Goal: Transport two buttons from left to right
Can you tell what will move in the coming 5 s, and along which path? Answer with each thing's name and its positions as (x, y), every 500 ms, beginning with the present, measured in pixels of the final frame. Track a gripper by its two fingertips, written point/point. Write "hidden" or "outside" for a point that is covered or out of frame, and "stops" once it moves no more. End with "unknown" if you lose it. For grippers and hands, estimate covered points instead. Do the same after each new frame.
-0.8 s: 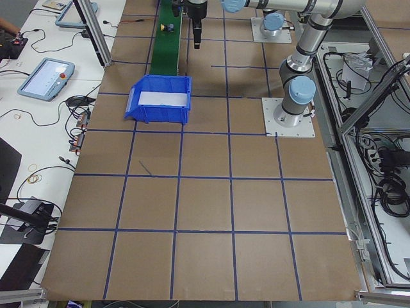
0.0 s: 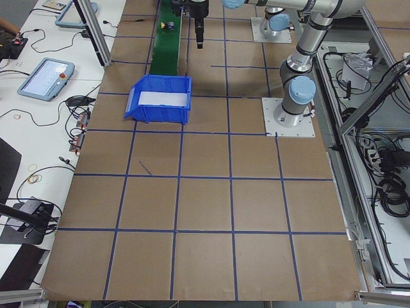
robot's right gripper: (175, 15)/(173, 5) (173, 20)/(172, 11) (170, 23)/(167, 16) (171, 25)/(168, 17) (171, 24)/(169, 16) (171, 24)/(170, 17) (170, 18)/(169, 14) outside outside outside outside

